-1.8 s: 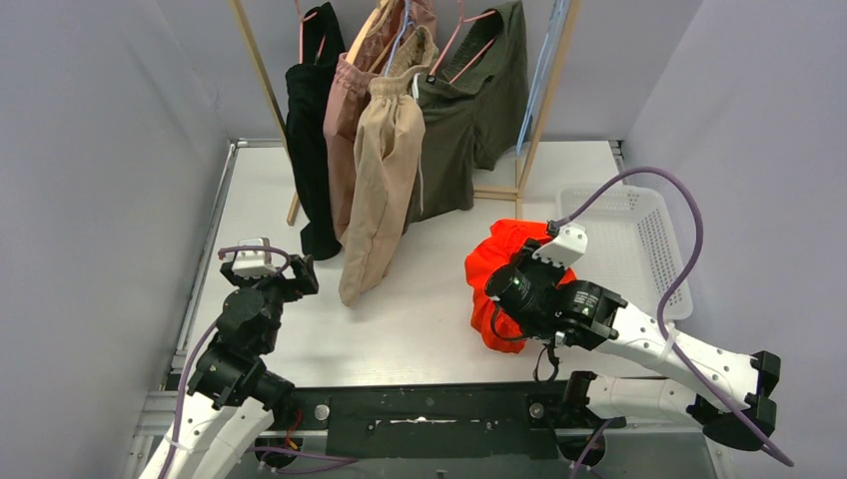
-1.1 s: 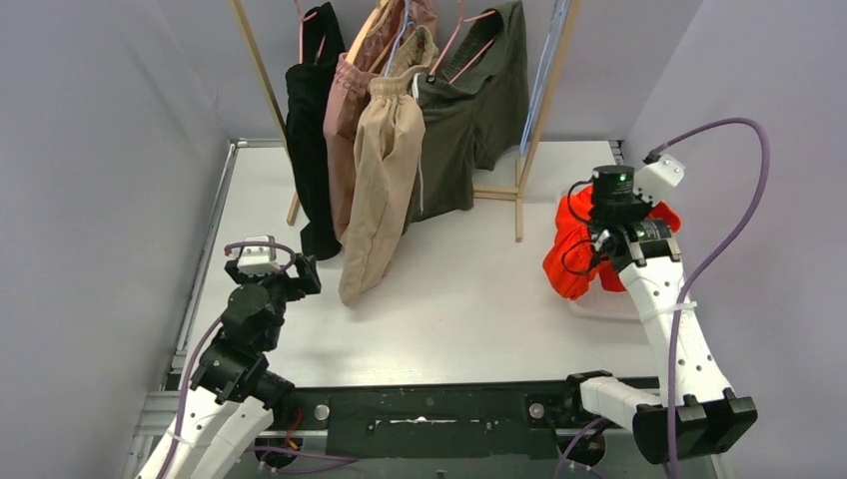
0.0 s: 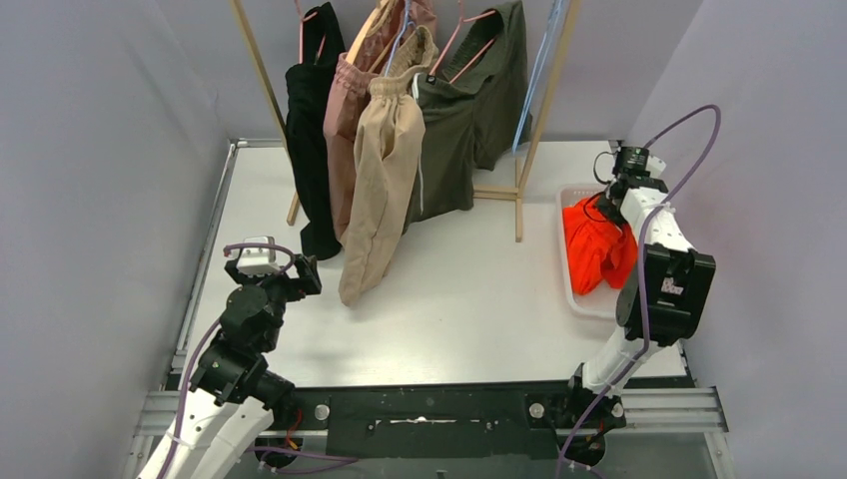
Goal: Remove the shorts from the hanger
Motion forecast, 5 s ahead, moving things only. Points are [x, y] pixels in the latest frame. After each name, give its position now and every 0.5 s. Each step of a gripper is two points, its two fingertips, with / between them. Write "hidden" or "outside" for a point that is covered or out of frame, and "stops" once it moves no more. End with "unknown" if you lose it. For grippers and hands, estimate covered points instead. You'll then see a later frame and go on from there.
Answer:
orange shorts: [602, 243] [586, 246] [571, 238] [570, 240] [569, 239] [563, 241] [558, 244] stops
white plastic basket: [622, 253] [608, 246] [587, 244] [588, 242] [588, 241] [574, 247] [565, 253] stops
robot's right gripper: [603, 214]/[610, 219] [565, 224]/[572, 227] [552, 209]/[562, 215] [542, 210]/[572, 223] [554, 228]/[590, 246] [519, 273]/[555, 289] [504, 264]/[542, 276] [431, 280]/[475, 278] [428, 233]/[470, 236] [429, 171]/[468, 179] [429, 114]/[467, 123]

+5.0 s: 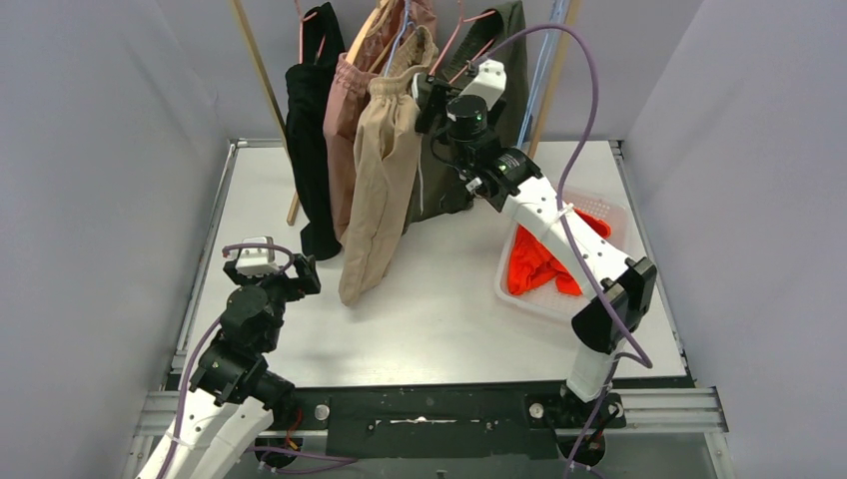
pink wire hanger: [463, 40] [457, 41] [460, 41] [467, 38] [472, 38] [481, 37] [472, 40] [471, 40] [475, 37] [480, 24] [485, 23]
beige drawstring shorts: [385, 167] [371, 161] [372, 163] [388, 168] [399, 171] [417, 166] stops
robot's right gripper: [426, 110]/[465, 119] [402, 98]/[447, 105] [394, 90]/[439, 98] [427, 76]/[462, 89] [444, 93]/[468, 100] [472, 93]/[504, 103] [461, 90]/[499, 99] [469, 84]/[496, 90] [473, 89]/[478, 90] [471, 61]/[477, 61] [479, 73]/[485, 73]

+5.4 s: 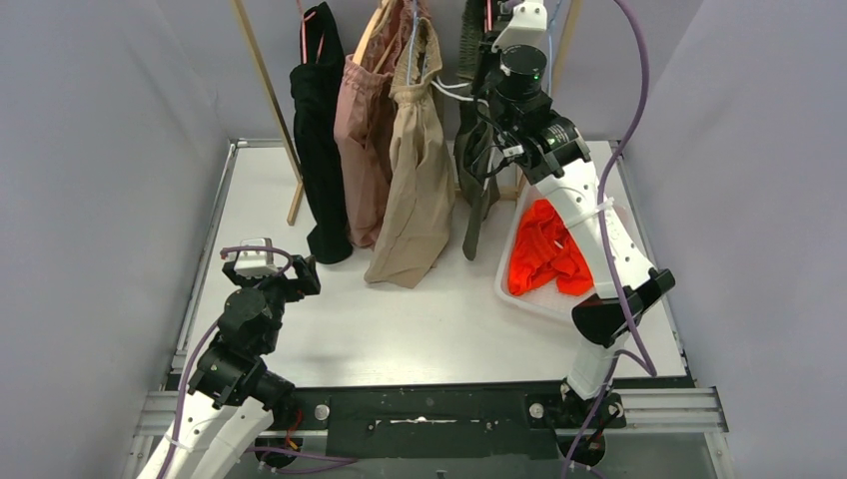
olive green shorts: [479, 123] [477, 155] [475, 193] [471, 240] [462, 251] [454, 286] [436, 295] [430, 294] [421, 292] [418, 292] [414, 295]
pink wire hanger: [490, 23] [484, 55] [476, 103] [463, 175] [424, 224] [432, 226] [386, 265] [380, 252] [375, 263] [371, 265] [358, 270]
beige drawstring shorts: [414, 164] [414, 164] [414, 164] [412, 164] [395, 164] [385, 159] [381, 154] [379, 148] stops
robot's left gripper: [270, 259]/[311, 255] [271, 259]/[313, 256] [273, 259]/[314, 256] [275, 259]/[316, 257] [286, 259]/[327, 261] [287, 257]/[327, 259] [285, 256]/[324, 258] [322, 246]/[353, 255] [361, 237]/[369, 240] [369, 237]/[371, 238] [342, 236]/[344, 236]
robot's right gripper: [479, 57]/[485, 58] [484, 96]/[490, 96] [476, 138]/[481, 139] [462, 217]/[467, 217] [431, 269]/[436, 268] [442, 271]/[446, 268] [409, 298]/[412, 295] [403, 284]/[405, 281] [394, 296]/[396, 293] [394, 293]/[396, 290] [396, 264]/[428, 249]

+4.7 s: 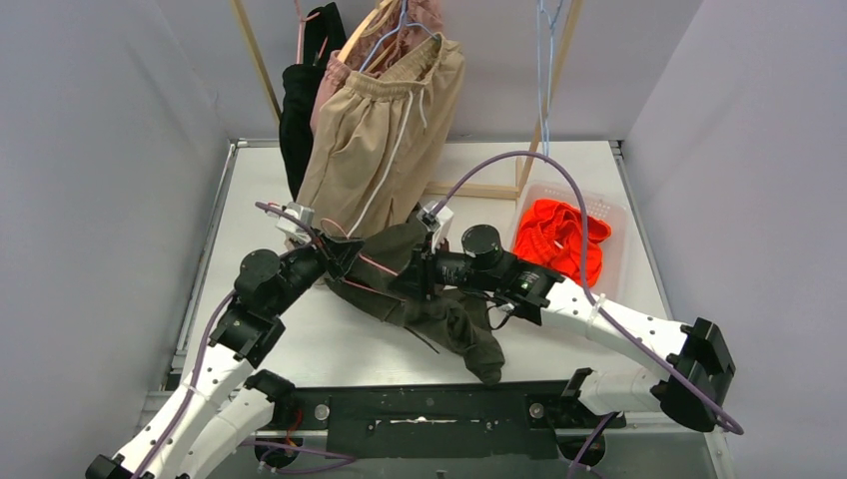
olive green shorts: [417, 292] [410, 299] [406, 299] [402, 297] [402, 298] [399, 304] [409, 296] [423, 288] stops
pink wire hanger: [369, 266] [348, 272] [343, 273] [337, 271] [336, 272] [337, 281] [342, 288] [350, 295] [352, 298] [345, 294] [335, 289]
robot's left gripper: [360, 239]/[363, 239] [331, 241]/[334, 241] [328, 244]/[331, 244] [318, 244]/[321, 244] [310, 242]/[313, 241] [302, 243]/[305, 242] [314, 241]/[317, 240] [334, 244]/[337, 244] [336, 251]/[338, 251] [333, 250]/[336, 250] [328, 253]/[331, 252]
robot's right gripper: [388, 284]/[395, 277] [387, 285]/[419, 265] [368, 296]/[380, 286] [399, 283]/[402, 281] [433, 286]/[436, 284] [404, 322]/[407, 319] [438, 277]/[441, 275] [437, 232]/[441, 232] [411, 272]/[440, 259] [348, 329]/[375, 297] [355, 338]/[375, 313]

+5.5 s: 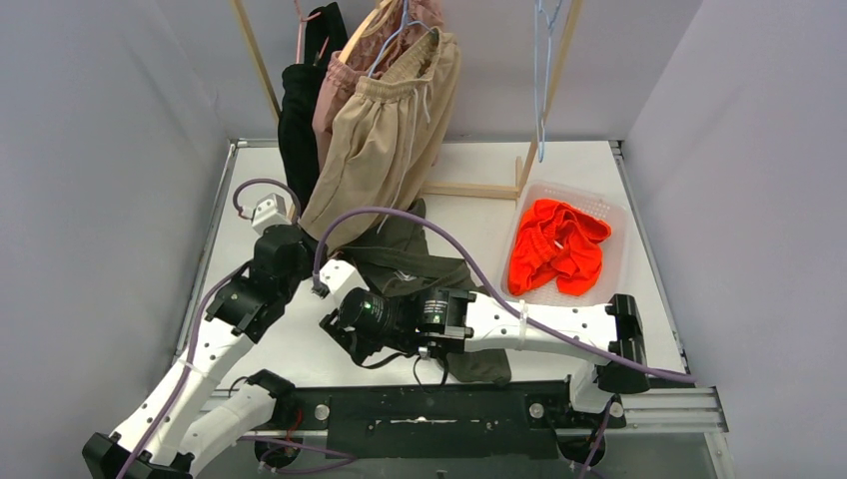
pink wire hanger: [324, 284] [342, 276] [377, 271] [396, 265] [446, 227] [490, 169] [499, 105] [495, 64] [507, 31] [516, 30] [521, 42]
robot's left gripper: [321, 246]/[324, 245] [315, 248]/[320, 246] [328, 254]/[352, 257] [340, 257]/[368, 271] [309, 259]/[343, 272] [300, 260]/[337, 269] [297, 262]/[335, 269] [297, 261]/[335, 265] [289, 259]/[328, 262] stops
robot's right gripper: [347, 339]/[365, 316] [384, 317]/[386, 315] [428, 322]/[431, 319] [439, 314]/[443, 312] [473, 292]/[476, 291] [475, 242]/[480, 242] [490, 179]/[494, 179] [483, 140]/[487, 141] [506, 97]/[510, 98] [483, 114]/[489, 115] [485, 121]/[509, 129]

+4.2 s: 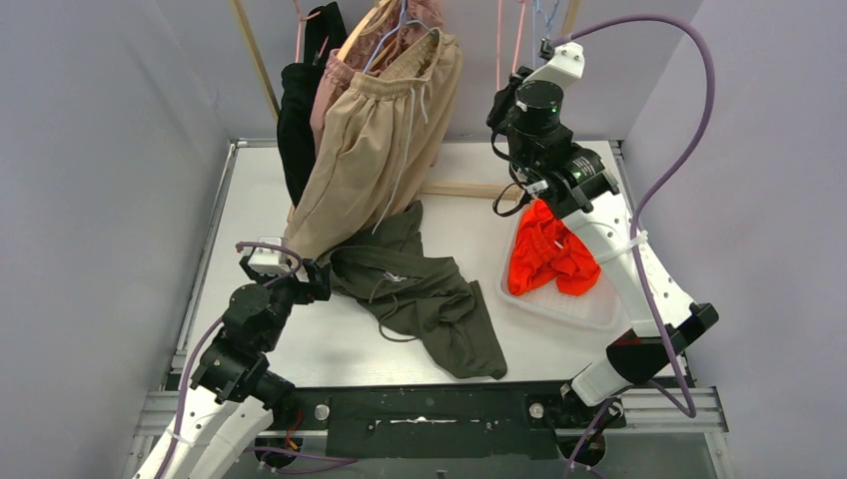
olive green shorts: [417, 290] [417, 290] [417, 290] [417, 290] [417, 290] [417, 290] [417, 290] [417, 290] [417, 292] [416, 308] [401, 324]
pink wire hanger: [511, 24] [520, 35] [510, 51] [506, 62] [507, 63] [507, 62] [504, 62] [510, 64] [513, 65] [506, 64] [515, 65]
beige drawstring shorts: [372, 148] [372, 148] [372, 148] [372, 148] [372, 148] [372, 148] [372, 148] [372, 148] [373, 149] [380, 154] [390, 163]
robot's right gripper: [498, 96]/[502, 97] [480, 117]/[490, 120] [487, 140]/[517, 150] [445, 224]/[481, 221] [400, 263]/[432, 248] [375, 285]/[402, 265] [386, 307]/[408, 280] [393, 281]/[420, 259] [387, 303]/[409, 280] [393, 300]/[395, 296] [406, 298]/[409, 294]

